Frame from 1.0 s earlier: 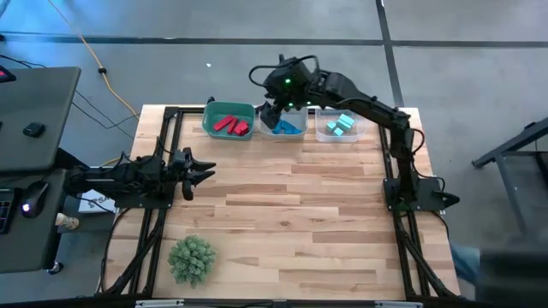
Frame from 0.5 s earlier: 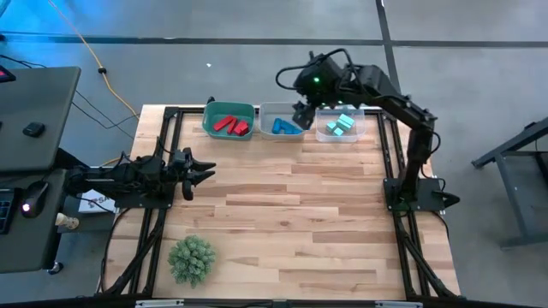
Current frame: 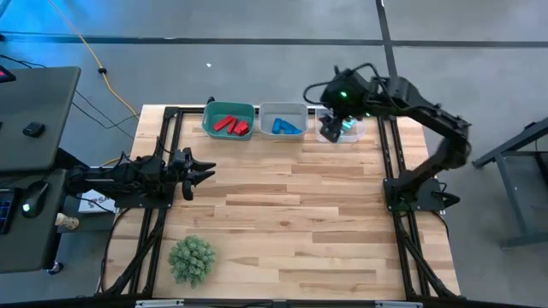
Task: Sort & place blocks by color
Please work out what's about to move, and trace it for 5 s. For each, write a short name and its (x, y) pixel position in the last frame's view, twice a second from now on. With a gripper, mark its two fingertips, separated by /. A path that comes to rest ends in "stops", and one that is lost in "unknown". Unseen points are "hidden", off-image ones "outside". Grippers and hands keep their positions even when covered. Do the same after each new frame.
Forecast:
robot's right gripper: (319, 119)/(325, 106) (330, 141)/(335, 130) (337, 165)/(340, 155) (342, 178)/(342, 168) (343, 185)/(342, 175) (349, 185)/(345, 173) stops

